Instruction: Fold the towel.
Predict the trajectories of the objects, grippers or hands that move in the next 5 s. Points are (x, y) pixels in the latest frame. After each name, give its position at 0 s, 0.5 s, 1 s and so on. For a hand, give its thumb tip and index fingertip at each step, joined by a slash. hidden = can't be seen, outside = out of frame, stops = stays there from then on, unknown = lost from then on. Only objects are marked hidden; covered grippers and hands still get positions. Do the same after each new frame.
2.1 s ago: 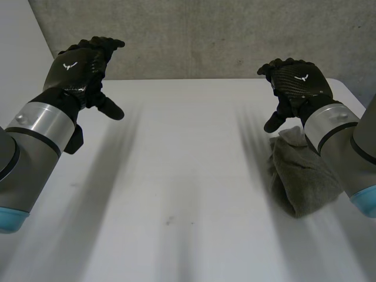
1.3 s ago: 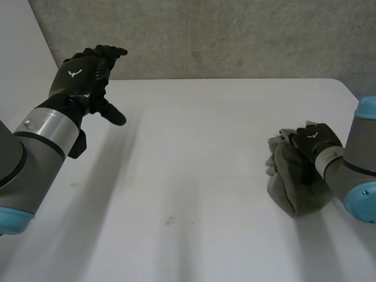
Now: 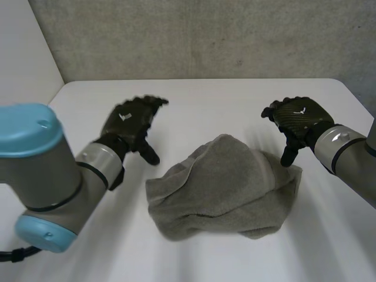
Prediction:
gray towel: (224, 189) (224, 189) (222, 114) (216, 120) (208, 146) (201, 167) stops
left robot hand: (156, 162)/(167, 102) (157, 200)/(169, 155) (145, 95)/(150, 78) (146, 106)/(154, 85) (149, 145)/(164, 114) (153, 177)/(174, 139) (155, 180)/(179, 151) (148, 175)/(163, 158) (134, 177)/(156, 147) (133, 192)/(156, 172) (129, 186)/(145, 173)
right robot hand: (286, 163)/(263, 116) (256, 157)/(234, 118) (262, 63)/(251, 45) (263, 87)/(252, 68) (264, 141)/(249, 115) (264, 190)/(246, 157) (266, 215)/(243, 176) (268, 218)/(245, 179) (269, 217)/(246, 178) (267, 217)/(245, 178) (266, 216)/(246, 181)

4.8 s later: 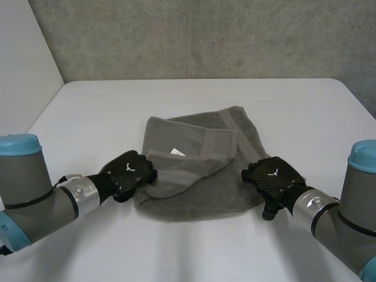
gray towel: (201, 166) (200, 163) (198, 158) (193, 132) (198, 140) (194, 84) (185, 82) (181, 147) (180, 149) (179, 151) (179, 152)
left robot hand: (133, 193)/(152, 180) (123, 176)/(136, 164) (118, 167)/(127, 155) (90, 132)/(98, 118) (82, 126)/(92, 114) (78, 78)/(89, 65) (82, 95)/(95, 74) (103, 180)/(119, 152) (98, 190)/(113, 161) (93, 201)/(108, 171) (90, 205)/(104, 177)
right robot hand: (267, 217)/(244, 179) (264, 213)/(249, 183) (263, 198)/(254, 177) (286, 136)/(277, 120) (294, 104)/(283, 88) (297, 57)/(290, 42) (304, 80)/(297, 64) (303, 159)/(294, 143) (304, 160)/(295, 144) (305, 162)/(297, 146) (305, 163)/(297, 147)

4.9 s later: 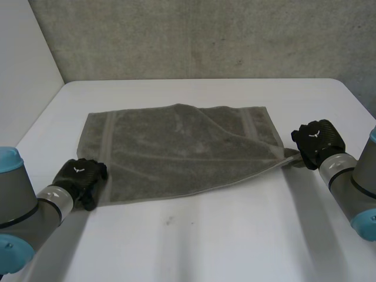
gray towel: (179, 152) (179, 151) (181, 150) (186, 150) (191, 150) (192, 153) (192, 153) (237, 159) (228, 160) (219, 162) (211, 163)
left robot hand: (90, 207)/(105, 177) (90, 197)/(100, 178) (90, 184)/(97, 173) (94, 160)/(101, 150) (97, 136)/(104, 127) (104, 129)/(115, 99) (92, 155)/(107, 104) (94, 162)/(109, 110) (114, 162)/(130, 110) (134, 163)/(151, 109) (150, 163)/(169, 109)
right robot hand: (305, 163)/(297, 147) (305, 164)/(296, 148) (303, 162)/(294, 145) (296, 147)/(289, 133) (290, 133)/(284, 120) (292, 123)/(286, 98) (305, 173)/(291, 145) (352, 136)/(347, 122) (325, 147)/(319, 132) (297, 158)/(292, 142) (276, 166)/(270, 150)

